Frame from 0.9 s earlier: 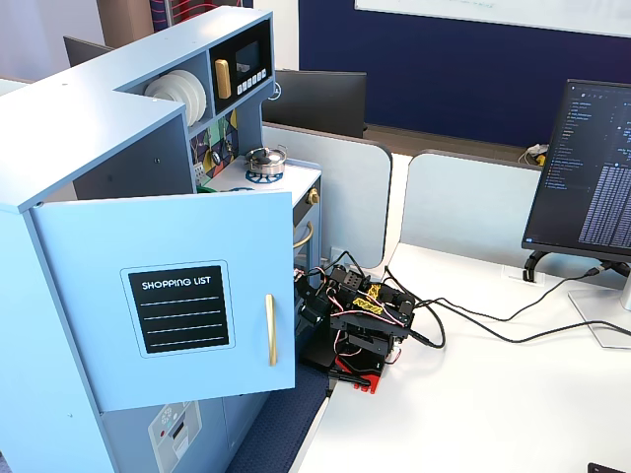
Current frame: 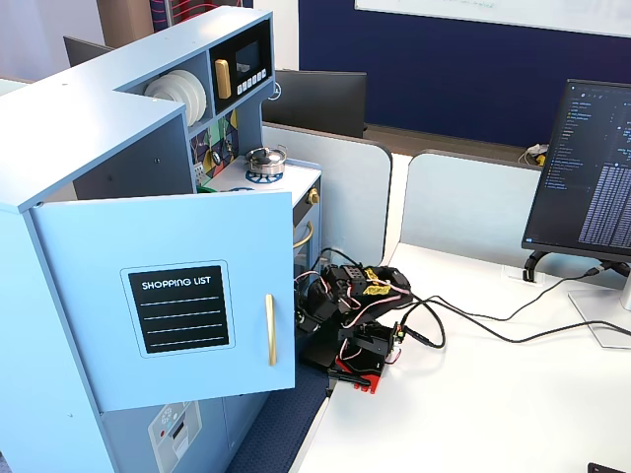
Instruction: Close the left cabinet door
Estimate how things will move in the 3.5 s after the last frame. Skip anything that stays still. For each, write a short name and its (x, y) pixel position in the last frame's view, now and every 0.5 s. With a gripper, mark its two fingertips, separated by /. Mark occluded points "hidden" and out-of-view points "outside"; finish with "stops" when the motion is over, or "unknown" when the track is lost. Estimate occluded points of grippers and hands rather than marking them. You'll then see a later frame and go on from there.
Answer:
light blue cabinet door with shopping list: (175, 297) (175, 297) (175, 297) (174, 293) (158, 269) (133, 258) (127, 256) (127, 256)
black robot gripper: (268, 328)/(278, 341) (335, 392)/(352, 397) (321, 427)/(336, 434) (290, 431)/(306, 440) (210, 367)/(219, 380) (181, 309)/(186, 323) (235, 287)/(243, 293) (278, 279)/(288, 279)

